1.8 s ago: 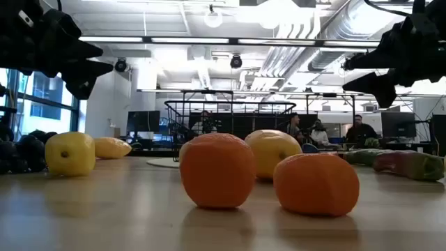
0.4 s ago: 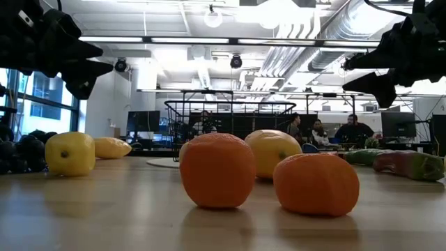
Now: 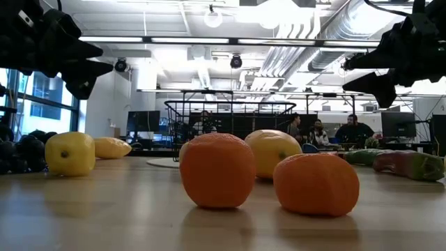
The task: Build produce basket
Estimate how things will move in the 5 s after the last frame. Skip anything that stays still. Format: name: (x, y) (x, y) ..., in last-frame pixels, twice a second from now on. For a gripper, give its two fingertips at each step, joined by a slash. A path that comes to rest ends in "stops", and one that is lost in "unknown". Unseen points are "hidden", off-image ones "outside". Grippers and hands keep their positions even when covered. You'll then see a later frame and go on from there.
robot's right gripper: (348, 69)/(343, 88) (348, 69)/(343, 88) (348, 69)/(343, 88) (348, 68)/(342, 88) (343, 70)/(342, 90) (339, 74)/(347, 95) (343, 95)/(363, 107) (352, 122)/(378, 127) (361, 140)/(389, 140) (358, 152)/(385, 151) (362, 164)/(381, 162)

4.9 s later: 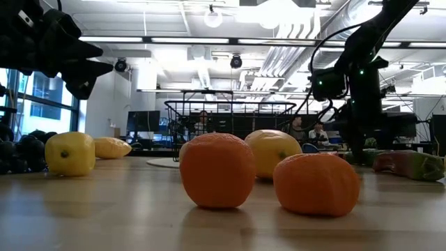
green cucumber: (376, 158) (378, 148) (364, 128) (329, 93) (293, 57) (265, 48) (250, 74) (247, 91) (251, 106) hidden hidden
robot's left gripper: (117, 70)/(110, 59) (117, 71)/(110, 59) (117, 71)/(110, 59) (117, 71)/(110, 59) (117, 70)/(110, 59) (117, 70)/(110, 59) (117, 72)/(111, 58) (122, 62)/(118, 45) (123, 62)/(119, 45) (123, 63)/(120, 46) (124, 64)/(122, 48)
robot's right gripper: (360, 164)/(382, 162) (368, 162)/(377, 161) (358, 130)/(367, 132) (319, 70)/(325, 73) (282, 35)/(286, 40) (255, 49)/(257, 55) (244, 77)/(246, 80) (243, 96)/(244, 97) (247, 111)/(248, 112) (249, 115)/(250, 116) (248, 115)/(251, 116)

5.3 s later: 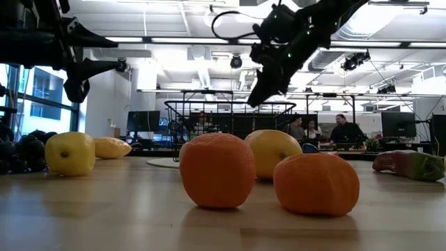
yellow lemon: (70, 153) (70, 153) (70, 153) (70, 153) (70, 153) (70, 153) (70, 153) (70, 153) (71, 153) (76, 153) (80, 153)
robot's left gripper: (124, 65)/(123, 50) (124, 54)/(123, 38) (124, 13)/outside outside outside (171, 0)/outside (149, 17)/outside (121, 74)/(73, 67) (117, 118)/(70, 121) (112, 142)/(66, 149) (113, 155)/(79, 162)
robot's right gripper: (247, 102)/(251, 105) (243, 63)/(249, 68) (244, 56)/(251, 60) (246, 57)/(252, 62) (246, 57)/(253, 62) stops

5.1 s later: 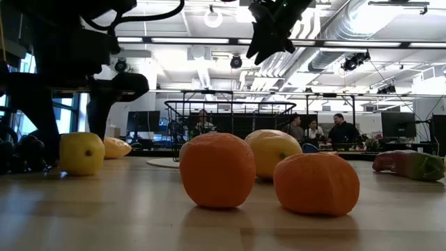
yellow lemon: (81, 153) (115, 120) (172, 72) (197, 68) (197, 91) (197, 114) (197, 119) hidden hidden hidden hidden
robot's left gripper: (110, 156)/(83, 161) (120, 134)/(108, 134) (183, 74)/(185, 71) (198, 69)/(202, 69) (194, 98)/(198, 98) (193, 118)/(196, 118) (192, 118)/(198, 119) (191, 112)/(196, 112) (188, 69)/(193, 65) (171, 33)/(177, 28) (170, 34)/(176, 30)
robot's right gripper: (248, 57)/(255, 63) (258, 36)/(265, 43) (274, 37)/(281, 43) (279, 42)/(287, 48) (308, 67)/(320, 69) (317, 85)/(330, 85) (335, 85)/(349, 84) (336, 73)/(350, 72) (335, 72)/(351, 71) (333, 107)/(349, 105) (324, 135)/(339, 136)

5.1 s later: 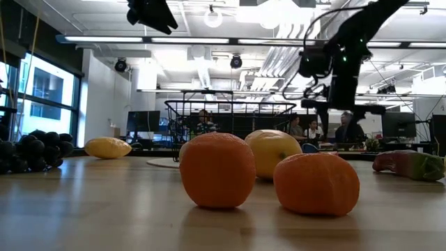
red chili pepper: (329, 158) (329, 158) (338, 159) (333, 140) (315, 100) (291, 65) (263, 63) (246, 86) (239, 108) (239, 121) hidden
robot's left gripper: (170, 34)/(176, 30) (172, 31)/(179, 27) (172, 31)/(179, 27) (171, 32)/(178, 28) (169, 34)/(176, 31) (156, 45)/(164, 42) (156, 45)/(164, 41) (150, 50)/(164, 44) (133, 64)/(155, 58) (136, 66)/(157, 61) (122, 86)/(143, 88)
robot's right gripper: (326, 140)/(341, 142) (325, 150)/(340, 154) (331, 160)/(338, 161) (322, 143)/(326, 144) (302, 95)/(305, 96) (278, 47)/(280, 48) (251, 55)/(252, 55) (231, 76)/(232, 77) (225, 103)/(226, 103) (230, 117)/(231, 116) (231, 116)/(233, 116)

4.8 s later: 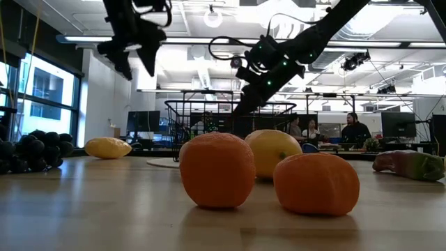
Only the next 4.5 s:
oblong yellow fruit: (108, 148) (108, 148) (108, 148) (108, 148) (108, 148) (118, 133) (130, 115) (150, 91) (190, 71) (201, 93)
robot's left gripper: (129, 79)/(151, 78) (112, 98)/(135, 99) (100, 113)/(124, 118) (96, 131)/(118, 140) (91, 140)/(111, 150) (95, 143)/(106, 147) (103, 128)/(114, 131) (141, 91)/(153, 87) (185, 72)/(195, 65) (191, 103)/(201, 99)
robot's right gripper: (230, 118)/(233, 117) (230, 104)/(233, 104) (227, 90)/(230, 91) (227, 90)/(231, 90) (227, 90)/(231, 91) (230, 90)/(234, 90) (241, 71)/(244, 72) (247, 61)/(252, 62) (248, 62)/(253, 63) (252, 67)/(257, 68)

